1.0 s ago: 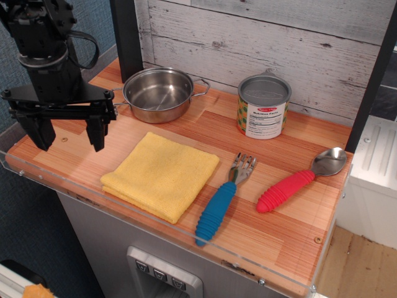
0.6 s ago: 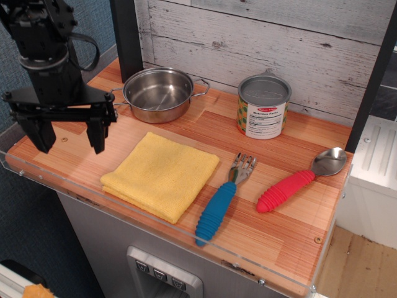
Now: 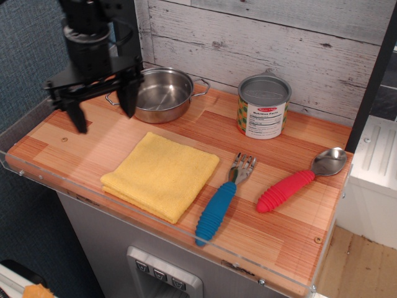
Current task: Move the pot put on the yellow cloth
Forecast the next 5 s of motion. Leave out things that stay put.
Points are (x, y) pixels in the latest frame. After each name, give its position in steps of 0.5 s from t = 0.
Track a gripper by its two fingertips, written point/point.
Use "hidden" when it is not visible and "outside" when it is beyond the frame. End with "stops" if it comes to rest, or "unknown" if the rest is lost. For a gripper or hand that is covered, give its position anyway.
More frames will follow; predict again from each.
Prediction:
steel pot: (158, 95) (158, 95) (158, 95) (158, 95) (160, 94) (162, 89) (169, 106) (172, 136) (171, 159) (164, 159) (162, 161)
black robot gripper: (83, 132)/(130, 117) (105, 123)/(141, 103) (121, 123)/(149, 102) (132, 129)/(150, 112) (140, 124)/(147, 116) (136, 116)/(144, 108) (131, 129)/(143, 122) (131, 158)/(143, 151) (128, 180)/(141, 174) (122, 180)/(137, 174) (116, 180)/(140, 174)

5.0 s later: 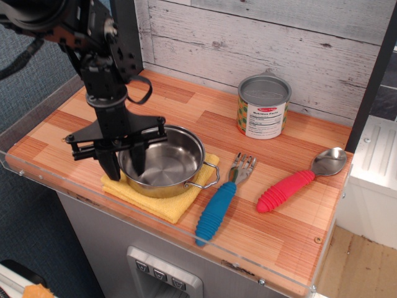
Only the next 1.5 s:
black robot gripper: (116, 180)/(140, 174) (103, 153)/(151, 143) (122, 118)/(170, 110) (143, 88)/(191, 88)

